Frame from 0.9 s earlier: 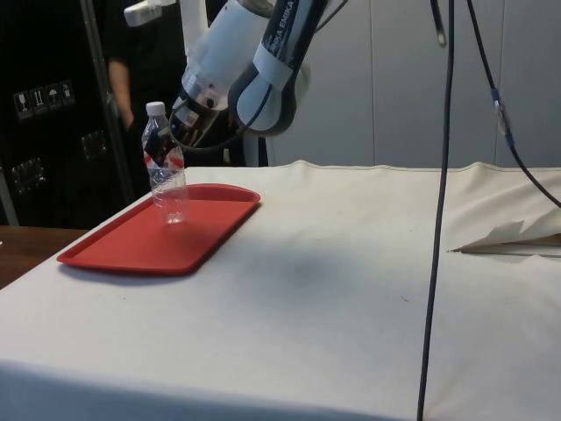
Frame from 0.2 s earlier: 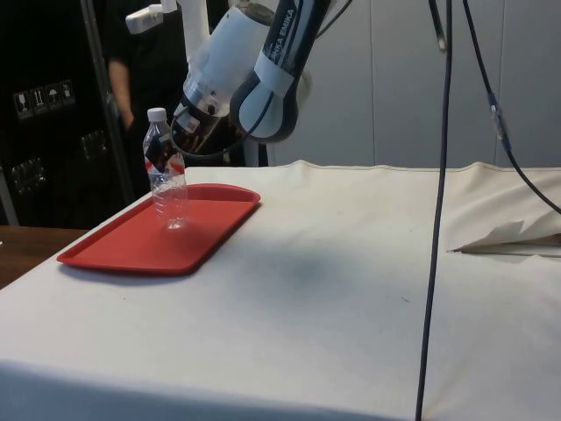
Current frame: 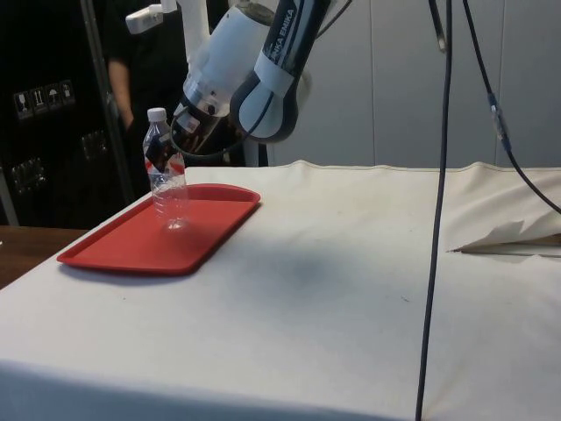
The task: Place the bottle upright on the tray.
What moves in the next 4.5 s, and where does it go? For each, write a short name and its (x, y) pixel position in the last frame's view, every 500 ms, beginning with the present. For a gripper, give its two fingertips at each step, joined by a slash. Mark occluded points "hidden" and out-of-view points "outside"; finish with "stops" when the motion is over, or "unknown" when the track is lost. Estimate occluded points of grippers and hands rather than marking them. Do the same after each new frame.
robot gripper: (156, 167)/(168, 160) (153, 170)/(171, 159) (148, 171)/(174, 158) (147, 164)/(173, 152) (144, 156)/(171, 144) (140, 139)/(168, 129) (137, 123)/(165, 114) (131, 109)/(161, 102) (125, 95)/(158, 90) (121, 83)/(155, 80)

